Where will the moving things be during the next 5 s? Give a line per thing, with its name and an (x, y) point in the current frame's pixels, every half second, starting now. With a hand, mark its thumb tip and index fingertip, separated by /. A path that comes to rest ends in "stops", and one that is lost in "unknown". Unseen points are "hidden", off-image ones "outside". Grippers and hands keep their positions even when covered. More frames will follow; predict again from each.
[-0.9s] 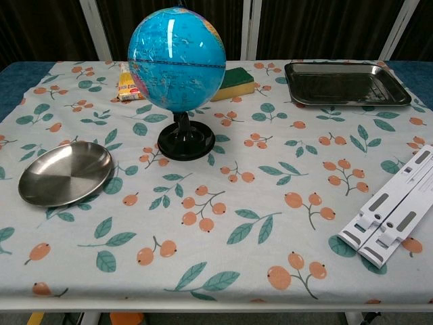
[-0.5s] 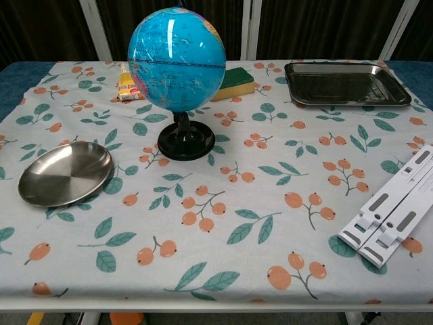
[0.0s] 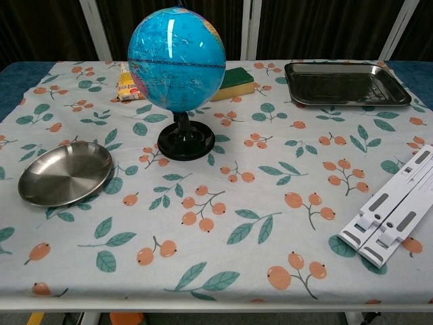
robot hand: outside (124, 107)/(174, 12) (133, 115)/(180, 27) (98, 114)/(142, 35) (122, 112)/(169, 24) (135, 113)/(183, 22) (113, 108)/(155, 22) (68, 85)/(105, 0) (124, 109)/(171, 17) (116, 112)/(159, 23) (69, 104)/(106, 10)

